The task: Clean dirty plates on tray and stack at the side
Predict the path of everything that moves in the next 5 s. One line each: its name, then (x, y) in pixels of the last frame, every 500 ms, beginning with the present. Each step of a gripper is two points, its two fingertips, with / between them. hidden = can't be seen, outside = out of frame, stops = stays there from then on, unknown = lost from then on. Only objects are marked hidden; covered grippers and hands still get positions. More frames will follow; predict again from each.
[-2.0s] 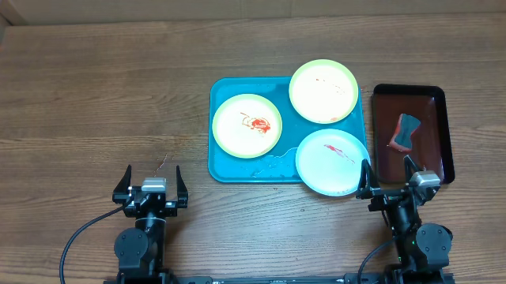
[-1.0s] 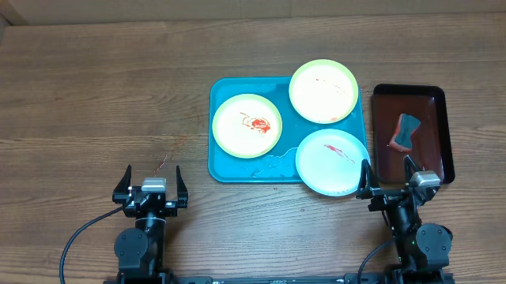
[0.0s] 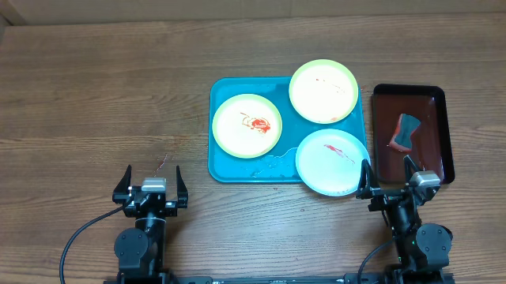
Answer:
robot's left gripper: (132, 168)/(176, 168) (131, 168)/(176, 168) (132, 168)/(176, 168) (145, 164)/(189, 169) (148, 164)/(191, 170) (145, 162)/(189, 169) (147, 145)/(191, 154) (158, 111)/(201, 122) (172, 77)/(214, 91) (185, 88)/(222, 96) (196, 113)/(217, 109)
robot's right gripper: (364, 161)/(404, 158) (365, 161)/(405, 158) (367, 160)/(408, 158) (366, 160)/(406, 158) (363, 163)/(403, 161) (367, 163)/(409, 160) (370, 163)/(412, 160) (374, 151)/(419, 150) (372, 114)/(418, 117) (344, 109)/(382, 115) (386, 96)/(416, 112)

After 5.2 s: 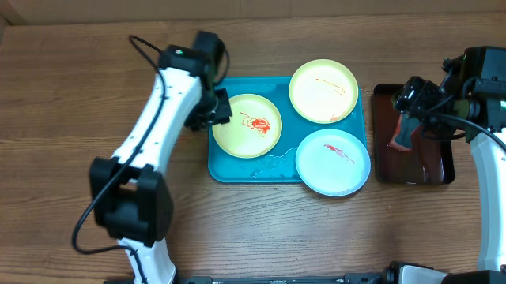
yellow plate with red blotch: (247, 125) (247, 125) (248, 125) (250, 126) (254, 124) stops
robot's left gripper: (208, 129)/(222, 125) (213, 139)/(219, 136) (214, 143)/(222, 140) (217, 146)/(223, 144) (222, 134)/(222, 134) (223, 132)/(223, 132) stops
robot's right gripper: (392, 100)/(422, 118) (393, 110)/(425, 128) (393, 112)/(425, 129) (394, 114)/(426, 131) (398, 115)/(430, 131) (392, 118)/(414, 129) (398, 126)/(416, 133) (396, 133)/(408, 138) (399, 133)/(406, 136) (399, 143)/(399, 143) (403, 124)/(403, 124)

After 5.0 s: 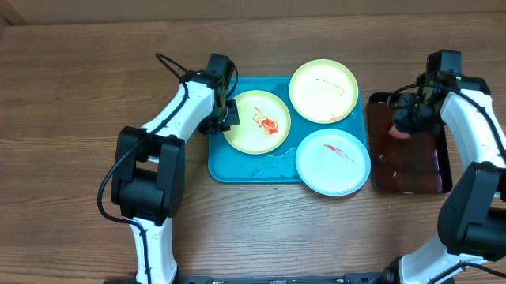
yellow plate with red blotch: (257, 121) (257, 121) (257, 121) (260, 122) (265, 123) (268, 124) (268, 124) (269, 125) (270, 125) (268, 124) (264, 123)
red and green sponge: (402, 123) (397, 132) (395, 137) (363, 121) (320, 98) (291, 110) (275, 123) (271, 128) (281, 126) (283, 119) (272, 122)
robot's left gripper: (223, 129)/(224, 129) (223, 128)/(224, 128) (223, 128)/(224, 128) (224, 127)/(224, 127) (234, 125)/(235, 125) (236, 125)/(236, 125) (236, 125)/(236, 125) (237, 126)/(237, 126) (238, 126)/(238, 126) (233, 125)/(233, 125) (232, 125)/(232, 125)
robot's right gripper: (403, 124)/(403, 124) (396, 138)/(396, 138) (395, 140)/(395, 140) (404, 109)/(404, 109) (330, 92)/(330, 92) (289, 115)/(290, 115) (282, 126)/(282, 126) (270, 129)/(270, 129) (285, 134)/(285, 134) (286, 115)/(286, 115) (269, 127)/(269, 127)

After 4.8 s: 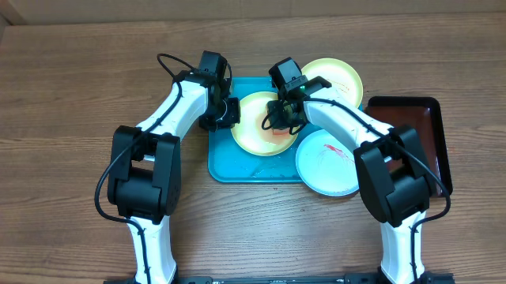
red and green sponge: (281, 120) (258, 126) (286, 119) (285, 123) (284, 127) (284, 127) (286, 124) (268, 127) (278, 122) (284, 121) (284, 121)
robot's right gripper: (280, 121)/(280, 121) (259, 125)/(259, 125) (287, 125)/(288, 125) (250, 131)/(250, 131) (288, 123)/(288, 123) (255, 135)/(255, 135) (289, 115)/(289, 115) (273, 132)/(273, 132) (278, 117)/(278, 117) (288, 124)/(288, 124) (288, 124)/(288, 124)

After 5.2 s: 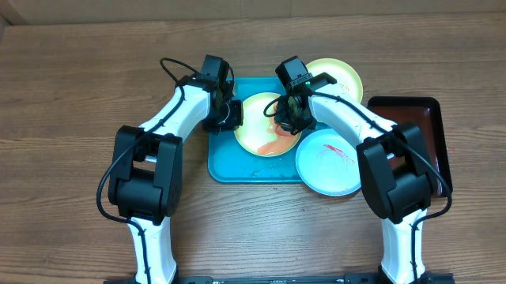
yellow plate with red blotch: (268, 124) (260, 103) (233, 100) (235, 92) (236, 83) (230, 75) (222, 66) (220, 56) (233, 69) (224, 93) (184, 104)
red and green sponge: (284, 121) (288, 108) (359, 89) (364, 88) (369, 87) stops
robot's left gripper: (237, 126)/(237, 126) (228, 101)/(228, 101) (202, 94)/(202, 94) (214, 81)/(214, 81) (218, 74)/(219, 74) (211, 71)/(211, 71) (202, 63)/(202, 63) (197, 55)/(198, 55) (215, 72)/(215, 72) (182, 90)/(183, 90) (146, 119)/(147, 119)
robot's right gripper: (288, 124)/(288, 124) (292, 110)/(292, 110) (364, 93)/(364, 93) (376, 92)/(376, 93) stops

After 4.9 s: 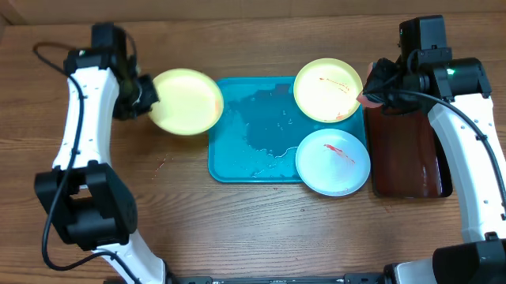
yellow plate with red blotch: (186, 102) (179, 114) (173, 122) stops
yellow plate with thin streaks: (328, 90) (328, 90) (328, 90) (328, 90) (328, 90) (330, 93) (334, 104) (334, 104) (333, 105) (323, 97) (313, 90)
red and green sponge: (370, 88) (370, 88) (370, 87) (374, 87) (382, 87) (382, 88) stops
robot's left gripper: (149, 113)/(149, 113) (143, 130)/(143, 130) (136, 141)/(153, 131) (195, 91)/(215, 85) (282, 100)/(305, 96) (295, 109)/(306, 108) (298, 103)/(298, 103) (290, 109)/(298, 108) (290, 110)/(300, 106) (290, 104)/(290, 104) (254, 105)/(254, 105)
robot's right gripper: (375, 90)/(375, 90) (375, 90)/(375, 90) (375, 90)/(375, 90) (375, 90)/(375, 90) (387, 90)/(387, 90) (387, 91)/(387, 91) stops

